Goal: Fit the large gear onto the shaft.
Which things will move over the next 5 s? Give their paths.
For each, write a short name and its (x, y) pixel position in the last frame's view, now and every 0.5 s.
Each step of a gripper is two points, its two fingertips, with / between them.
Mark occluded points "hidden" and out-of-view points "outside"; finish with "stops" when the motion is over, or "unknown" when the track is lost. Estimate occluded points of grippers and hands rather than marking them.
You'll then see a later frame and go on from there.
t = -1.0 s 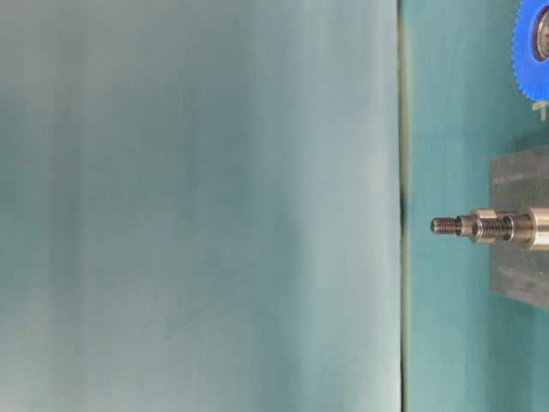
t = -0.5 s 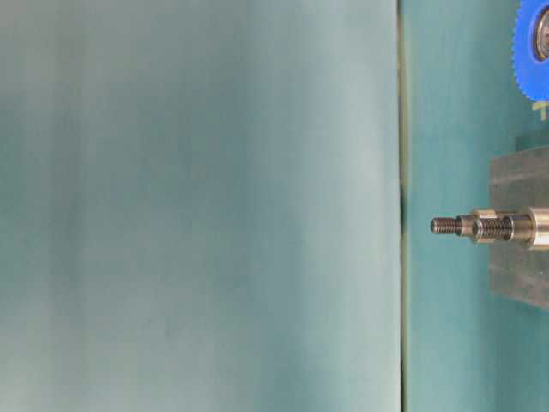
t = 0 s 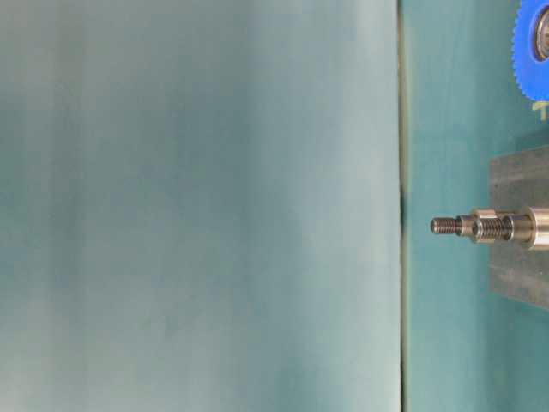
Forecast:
large blue gear: (546, 36) (546, 36) (546, 36) (546, 36) (546, 36) (546, 36) (544, 38) (472, 96) (413, 186) (420, 227) (426, 224)
robot's right gripper: outside outside (497, 7)/(463, 6) (533, 43)/(491, 39) outside/(513, 33) outside/(525, 35) outside/(533, 34) (491, 65)/(471, 58) (400, 183)/(390, 167) (405, 228)/(394, 210) (408, 224)/(397, 206)

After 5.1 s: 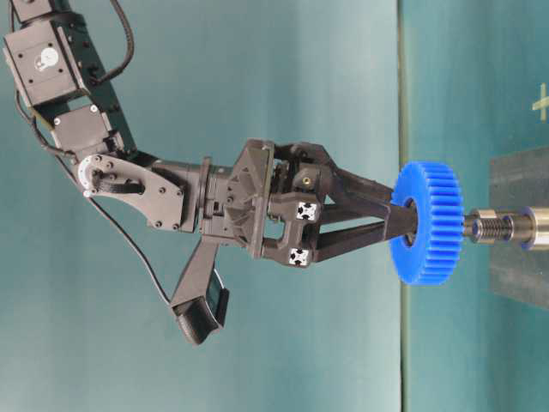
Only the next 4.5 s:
large blue gear: (426, 223) (432, 225) (431, 229) (458, 226) stops
robot's right gripper: (408, 224)/(397, 206) (414, 224)/(403, 206) (413, 232)/(400, 211) (416, 231)/(398, 202) (421, 238)/(400, 204) (444, 252)/(421, 217) (407, 262)/(390, 227) (370, 225)/(360, 198) (367, 170)/(356, 155) unknown

